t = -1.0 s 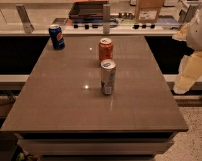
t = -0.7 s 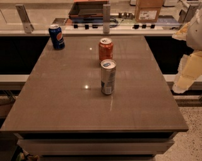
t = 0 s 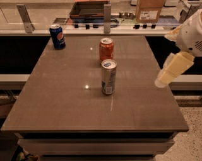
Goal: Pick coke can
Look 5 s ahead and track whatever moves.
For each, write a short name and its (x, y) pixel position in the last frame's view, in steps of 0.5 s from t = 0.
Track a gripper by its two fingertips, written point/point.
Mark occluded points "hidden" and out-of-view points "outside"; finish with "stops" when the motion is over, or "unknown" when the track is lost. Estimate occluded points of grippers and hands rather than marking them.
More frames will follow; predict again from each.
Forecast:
robot gripper with yellow fingers: (158, 84)/(165, 36) (141, 79)/(156, 37) (131, 75)/(151, 37) (125, 71)/(149, 36) (124, 68)/(151, 34) (120, 64)/(148, 33) (112, 59)/(139, 32) (107, 60)/(131, 36) (102, 61)/(124, 38) (98, 58)/(117, 38) (94, 56)/(109, 38)

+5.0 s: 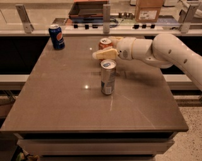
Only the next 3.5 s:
red coke can: (106, 52) (105, 52) (104, 53) (103, 51) (104, 44) (106, 32) (106, 22) (106, 17)
robot gripper with yellow fingers: (94, 56)/(109, 38) (94, 53)/(106, 40) (95, 51)/(103, 41) (94, 49)/(103, 38) (95, 42)/(104, 31) (96, 30)/(106, 17) (96, 21)/(106, 7) (95, 15)/(105, 1)

